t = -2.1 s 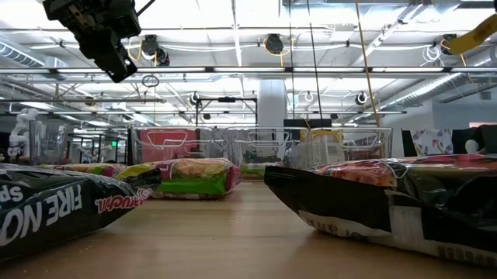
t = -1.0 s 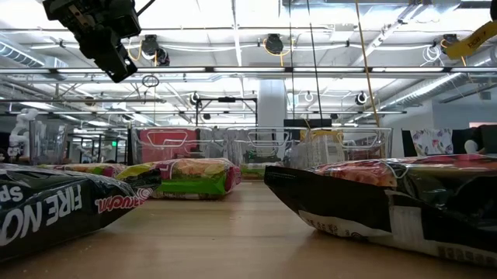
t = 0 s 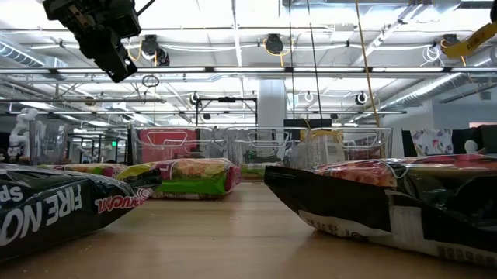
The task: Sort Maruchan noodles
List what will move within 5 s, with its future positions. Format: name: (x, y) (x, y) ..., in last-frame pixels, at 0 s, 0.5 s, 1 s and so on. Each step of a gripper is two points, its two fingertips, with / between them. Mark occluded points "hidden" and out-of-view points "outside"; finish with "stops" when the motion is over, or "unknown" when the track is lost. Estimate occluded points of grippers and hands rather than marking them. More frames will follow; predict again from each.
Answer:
robot's right gripper: outside outside outside outside outside outside (452, 87)/(452, 87) (400, 54)/(400, 54) (398, 62)/(400, 67) (410, 79)/(403, 93) (401, 111)/(394, 121)

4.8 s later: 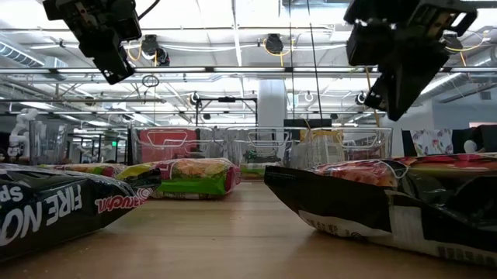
robot's right gripper: (400, 111)/(393, 120) (409, 136)/(400, 145) (423, 137)/(412, 150) (414, 141)/(401, 152) (414, 156)/(402, 169) (422, 160)/(409, 173) (449, 153)/(435, 170) (455, 183)/(438, 196) (455, 196)/(435, 207) (429, 214)/(428, 214) (401, 203)/(401, 203)

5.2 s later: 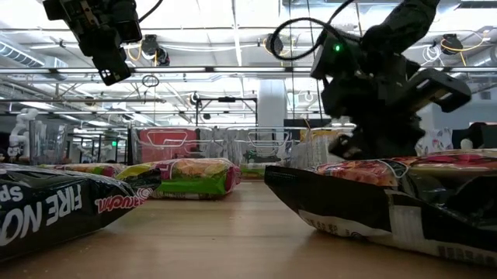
yellow Maruchan ramen packet: (435, 170) (398, 161) (384, 148) (368, 126) (353, 105) (337, 81) (342, 107) (341, 129) (339, 139) (337, 143) (336, 148)
robot's right gripper: (380, 188)/(380, 188) (360, 146)/(360, 146) (354, 121)/(354, 121) (350, 97)/(350, 97) (344, 73)/(344, 73) (332, 51)/(332, 51) (330, 80)/(330, 80) (326, 107)/(326, 107) (325, 112)/(325, 112) (319, 107)/(319, 107) (319, 127)/(319, 127)

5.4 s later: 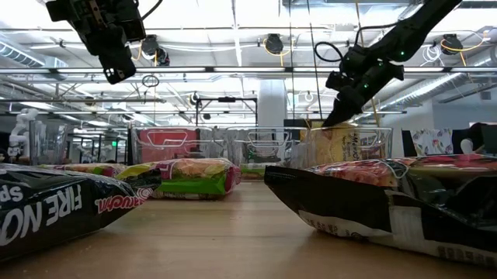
yellow Maruchan ramen packet: (335, 151) (331, 148) (329, 147) (325, 151) stops
robot's left gripper: (133, 70)/(132, 69) (133, 70)/(132, 69) (133, 69)/(132, 69) (133, 70)/(132, 69) (133, 70)/(132, 69) (133, 70)/(132, 69) (131, 70)/(131, 69) (124, 72)/(124, 71) (122, 72)/(122, 71) (73, 72)/(71, 65) (10, 79)/(4, 70)
robot's right gripper: (322, 128)/(322, 128) (319, 124)/(319, 124) (317, 122)/(317, 122) (317, 123)/(317, 123) (314, 109)/(315, 109) (332, 28)/(332, 30) (316, 12)/(315, 16) (257, 9)/(255, 13) outside/(259, 0) stops

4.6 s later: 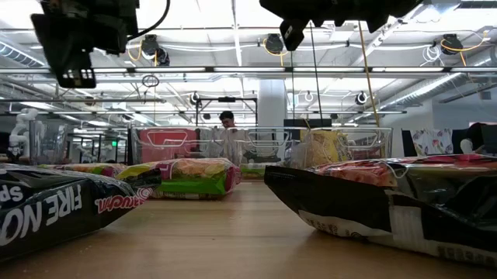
robot's left gripper: (55, 71)/(52, 63) outside outside outside outside (202, 95)/(199, 94) (262, 88)/(263, 87) (272, 107)/(273, 105) (289, 122)/(291, 119) (284, 134)/(287, 132) (267, 140)/(270, 138)
robot's right gripper: outside/(259, 1) outside/(259, 1) outside/(259, 1) outside/(260, 2) (261, 5)/(260, 8) (281, 5)/(280, 8) (284, 6)/(283, 9) (295, 5)/(295, 7) outside stops

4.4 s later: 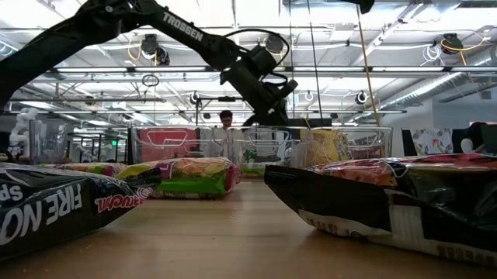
robot's left gripper: (288, 133)/(291, 131) (264, 145)/(267, 143) (265, 120)/(268, 118) (266, 119)/(269, 117) (268, 130)/(268, 130) (245, 152)/(244, 152) (226, 101)/(225, 99) (167, 72)/(165, 67) (52, 52)/(48, 44) outside outside

